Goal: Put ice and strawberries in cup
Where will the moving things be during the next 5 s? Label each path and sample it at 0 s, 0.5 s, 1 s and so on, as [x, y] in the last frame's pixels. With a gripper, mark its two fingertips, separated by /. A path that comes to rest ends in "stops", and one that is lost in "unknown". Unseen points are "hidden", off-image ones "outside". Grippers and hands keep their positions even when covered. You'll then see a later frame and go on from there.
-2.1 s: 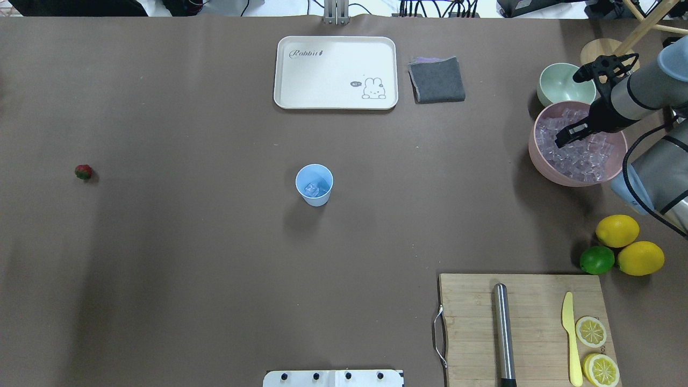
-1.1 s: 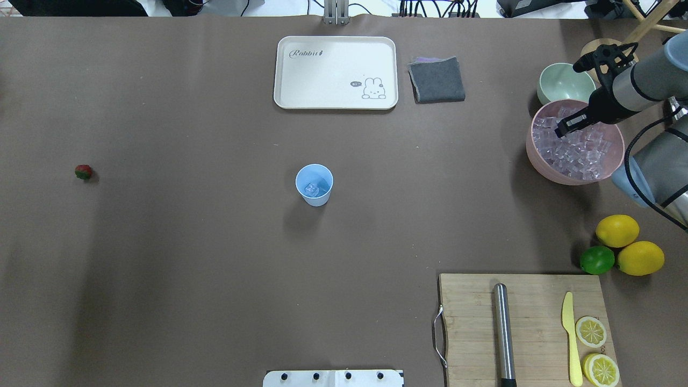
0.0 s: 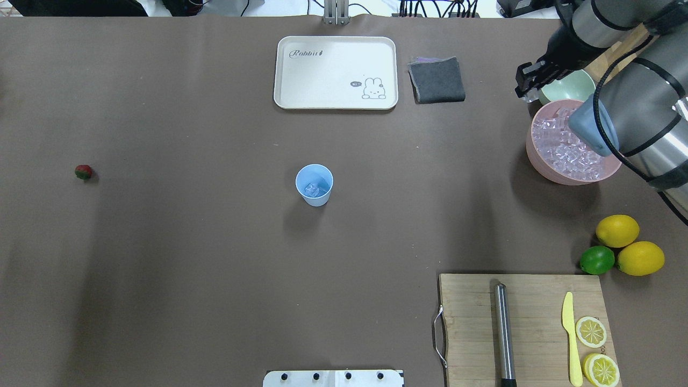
clear ice cube: [528, 97] [458, 117] [388, 137] [331, 158] [321, 174] [318, 180] stops
right gripper: [521, 96]/[531, 90] [451, 116]/[463, 111] [380, 136]/[395, 132] [323, 157]/[340, 154] [313, 172]/[328, 171] [310, 178]/[325, 177] [305, 182]/[321, 182] [304, 181]/[323, 181] [299, 175]/[333, 174] [365, 111]/[396, 107] [500, 54]/[530, 48]

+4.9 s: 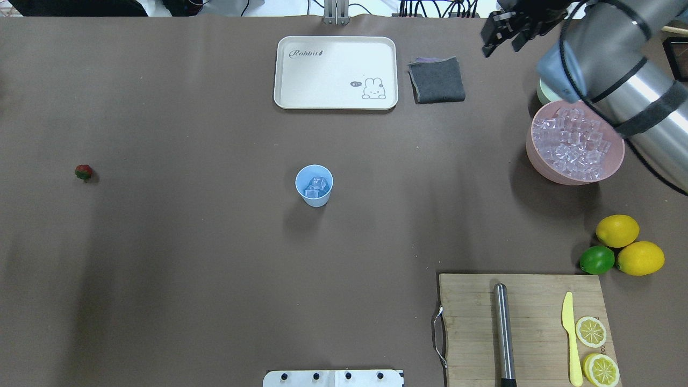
red strawberry: [84, 172] [84, 172] [84, 172] [84, 172] [84, 172] [84, 172] [84, 172] [88, 167] [113, 136] [149, 117] [217, 140]
left gripper: outside outside outside outside [92, 153]/[88, 142] [92, 161]/[88, 150] [91, 169]/[87, 159] [94, 171]/[90, 161] [120, 138]/[114, 130] [155, 118]/[147, 112] [223, 140]/[213, 135]
right gripper: [486, 56]/[515, 49] [589, 50]/[619, 42] [649, 81]/[659, 62] outside outside outside outside outside outside outside outside

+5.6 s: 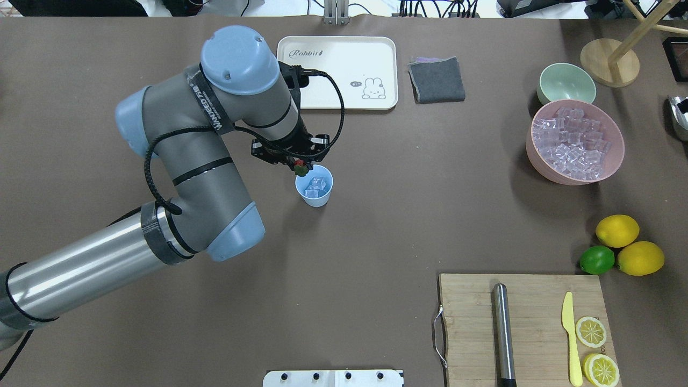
red strawberry: [301, 168] [313, 178] [316, 187] [321, 191] stops
left gripper: [307, 168]/[296, 164] [320, 177]/[306, 176] [322, 181]/[297, 181] [295, 166]/[252, 166] [178, 134]/[159, 122] [101, 113]/[98, 94] outside outside outside outside outside
right gripper: outside outside outside outside outside [669, 84]/[677, 67] [642, 76]/[651, 58] [640, 75]/[648, 58] [661, 82]/[670, 65] outside outside

